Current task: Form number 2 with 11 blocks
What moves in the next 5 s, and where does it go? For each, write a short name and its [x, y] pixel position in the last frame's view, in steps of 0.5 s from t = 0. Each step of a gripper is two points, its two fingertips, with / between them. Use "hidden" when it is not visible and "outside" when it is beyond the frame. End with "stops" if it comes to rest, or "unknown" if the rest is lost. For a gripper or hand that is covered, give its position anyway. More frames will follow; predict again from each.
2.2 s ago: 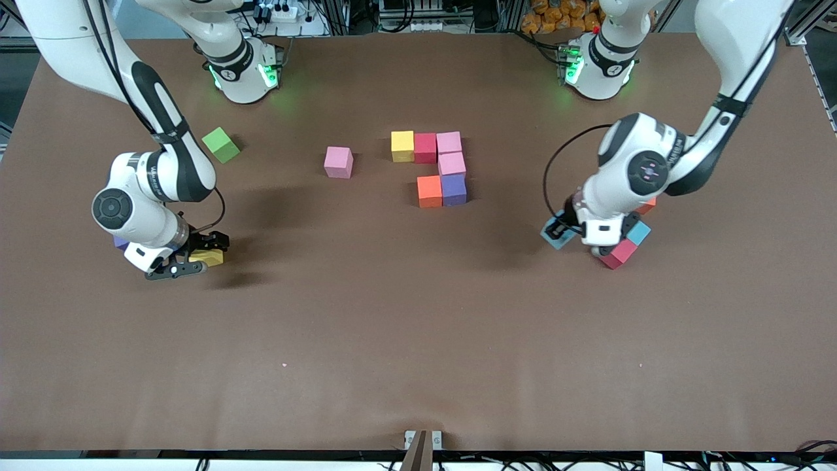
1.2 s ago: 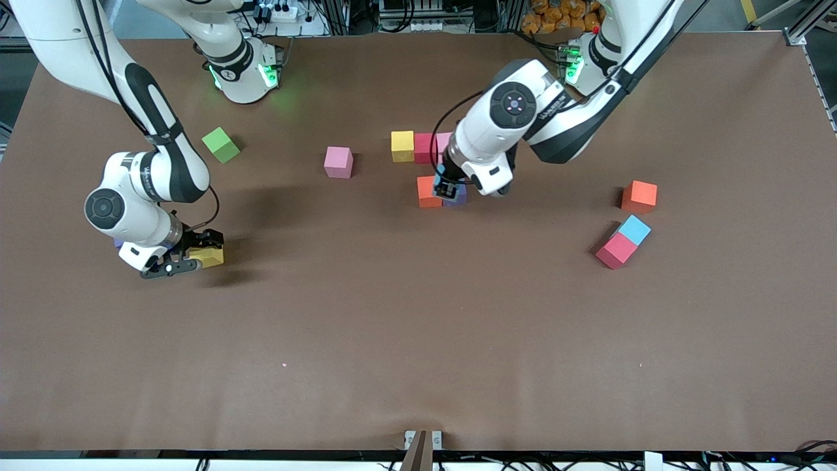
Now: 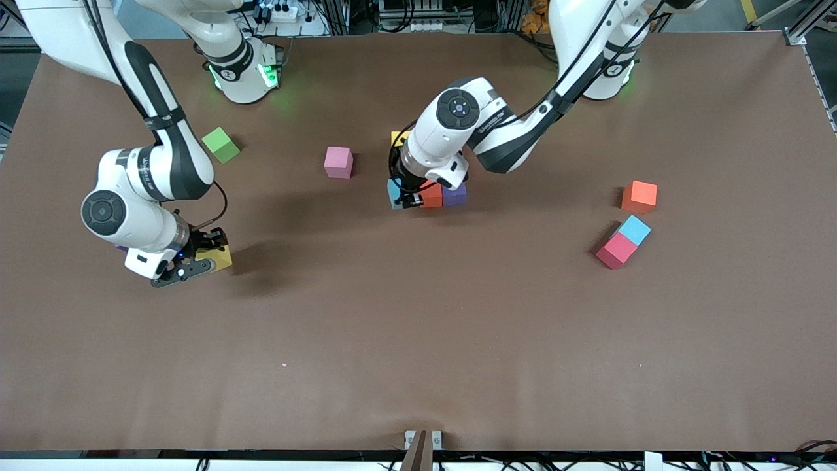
yellow block: [214, 256] [216, 257] [218, 259] [219, 259] [220, 259] [221, 259] [223, 259] [232, 260] [252, 260] [293, 250] [346, 236]
robot's left gripper: [399, 202]/[392, 183] [396, 205]/[390, 187] [393, 203]/[389, 185] [388, 195]/[386, 178] [394, 197]/[391, 180] [397, 198]/[393, 180] [399, 200]/[396, 183] [401, 199]/[397, 182] [401, 202]/[396, 173] [389, 196]/[384, 164] [398, 190]/[399, 157]
robot's right gripper: [201, 254]/[220, 248] [205, 257]/[225, 249] [205, 257]/[225, 250] [205, 257]/[225, 250] [206, 257]/[226, 250] [207, 257]/[226, 249] [209, 256]/[229, 249] [218, 257]/[237, 250] [238, 256]/[258, 251] [267, 251]/[287, 246] [318, 239]/[338, 236]

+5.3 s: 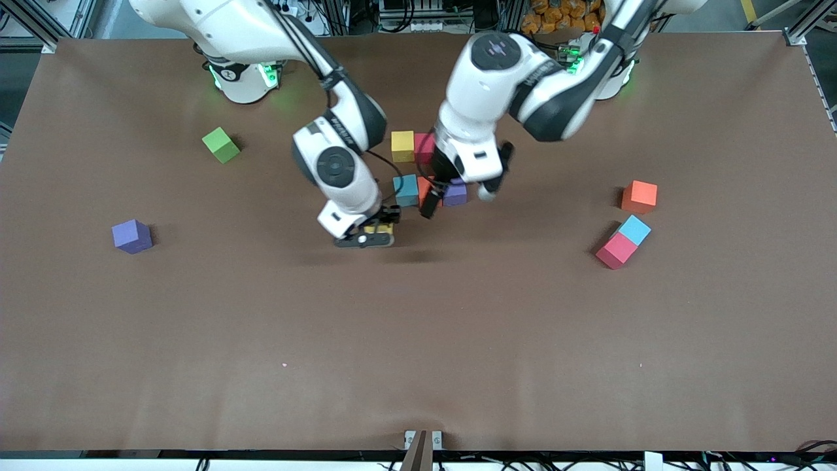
yellow block: [379, 228] [403, 221] [407, 217] stops
red block: [616, 250] [616, 250] [616, 250] [616, 250] [616, 250] [616, 250] [616, 250] [616, 250] [615, 251] [590, 260] [537, 268]
robot's left gripper: [427, 216]/[442, 186] [492, 235]/[525, 215] [557, 241]/[597, 238] [610, 251]/[649, 259] [615, 245]/[649, 262] [613, 240]/[646, 258] [610, 240]/[642, 258] [605, 242]/[636, 261] [603, 244]/[632, 261] [588, 255]/[610, 264] [522, 265]/[546, 268]
robot's right gripper: [368, 226]/[387, 225] [391, 220]/[409, 219] [394, 217]/[412, 216] [396, 214]/[415, 213] [397, 213]/[416, 212] [388, 217]/[421, 214] [372, 212]/[408, 211] [346, 185]/[380, 184] [325, 166]/[358, 164] stops

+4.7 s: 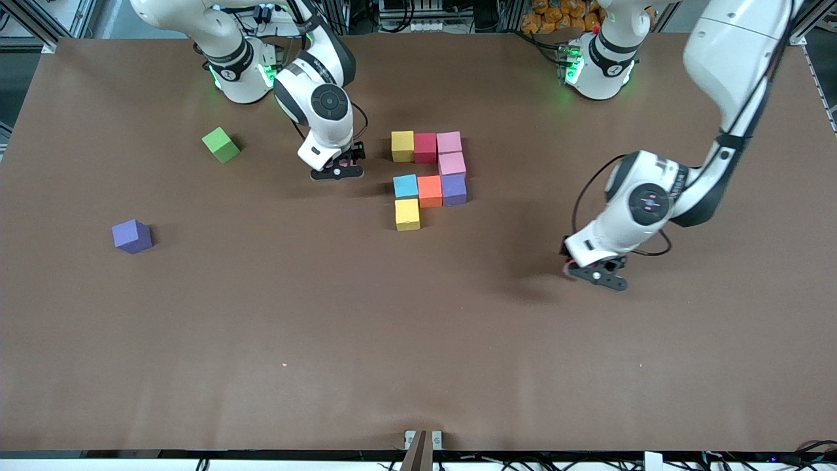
red block: [581, 263] [517, 270] [457, 267] [425, 256] hidden hidden hidden hidden [408, 237] stops
pink block: [339, 162] [339, 162] [340, 163] [338, 169] [311, 185] [287, 199] [282, 201] [282, 202] [283, 203] [293, 209] [328, 219]
robot's left gripper: [571, 260]/[593, 267] [503, 268]/[526, 269] [442, 268]/[465, 265] [411, 257]/[433, 251] [402, 250]/[424, 244] [399, 245]/[420, 239] [399, 244]/[420, 239] [398, 243]/[419, 238] [391, 241]/[422, 233] [383, 247]/[420, 239] [461, 269]/[500, 253]
robot's right gripper: [319, 164]/[351, 162] [322, 164]/[354, 162] [322, 162]/[352, 161] [331, 166]/[350, 164] [297, 182]/[318, 180] [273, 195]/[294, 193] [267, 198]/[288, 195] [267, 198]/[288, 196] [269, 199]/[290, 197] [277, 203]/[297, 202] [319, 212]/[339, 215]

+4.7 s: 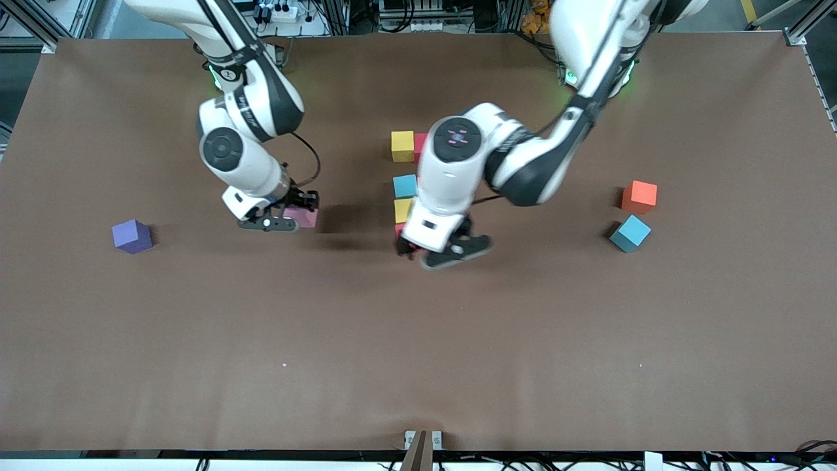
pink block: [302, 215] [353, 223] [396, 221] [424, 222] [434, 223] [441, 224] [440, 226] [441, 229] [438, 232] stops
robot's left gripper: [411, 257]/[449, 245] [525, 276]/[566, 266] [592, 264]/[634, 270] [585, 246]/[623, 257] [614, 234]/[649, 251] [623, 234]/[655, 254] [624, 231]/[655, 251] [622, 228]/[653, 248] [623, 226]/[654, 246] [619, 227]/[647, 246] [622, 232]/[640, 244]
robot's right gripper: [291, 208]/[312, 209] [346, 212]/[366, 218] [385, 210]/[402, 222] [423, 209]/[434, 226] [430, 215]/[437, 234] [441, 213]/[445, 233] [443, 215]/[445, 235] [444, 219]/[446, 239] [440, 223]/[442, 242] stops

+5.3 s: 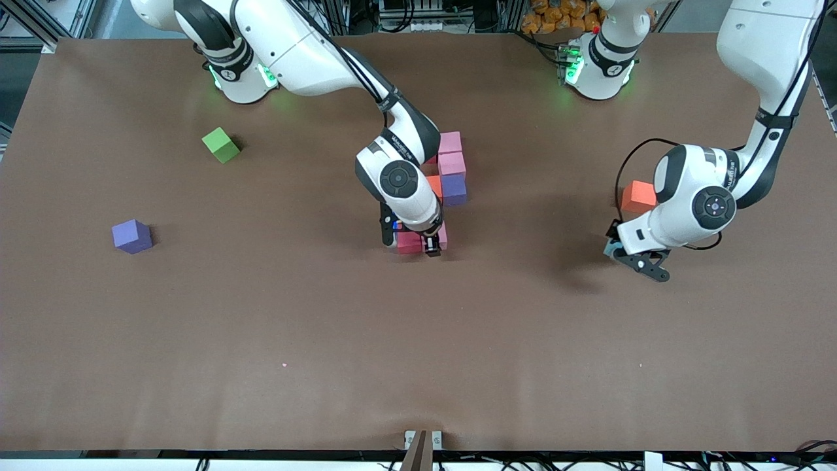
light blue block: [621, 245] [588, 253] [548, 257] [519, 254] [490, 251] [464, 247] [464, 243] [463, 240] [462, 238] [459, 236] [456, 233]
robot's left gripper: [612, 242]/[631, 251] [579, 255]/[600, 254] [541, 269]/[556, 256] [501, 260]/[506, 240] [475, 260]/[473, 240] [469, 257]/[464, 238] [470, 253]/[466, 234] [468, 249]/[464, 231] [466, 247]/[462, 229] [463, 245]/[459, 227] [460, 243]/[457, 225]
robot's right gripper: [434, 223]/[437, 249] [437, 214]/[442, 246] [431, 213]/[438, 245] [368, 250]/[380, 285] [256, 281]/[274, 316] [135, 279]/[167, 300] [78, 229]/[123, 235] [51, 202]/[104, 200] [25, 187]/[77, 185] [29, 189]/[81, 187] [36, 191]/[89, 187]

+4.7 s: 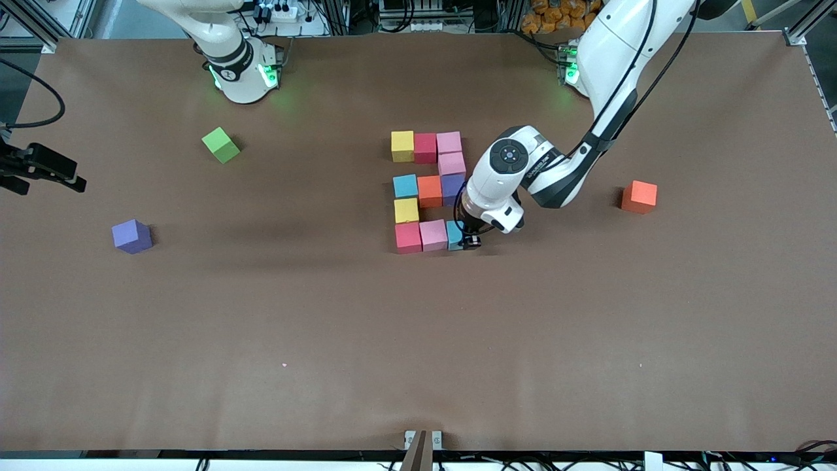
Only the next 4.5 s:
robot's left gripper: [462, 244]/[459, 226] [458, 241]/[455, 223] [460, 247]/[455, 216] [449, 245]/[445, 214] [458, 245]/[456, 213] [466, 249]/[481, 217] [522, 257]/[553, 229] [588, 243]/[632, 224] [670, 214]/[722, 204] [730, 190]/[787, 180]

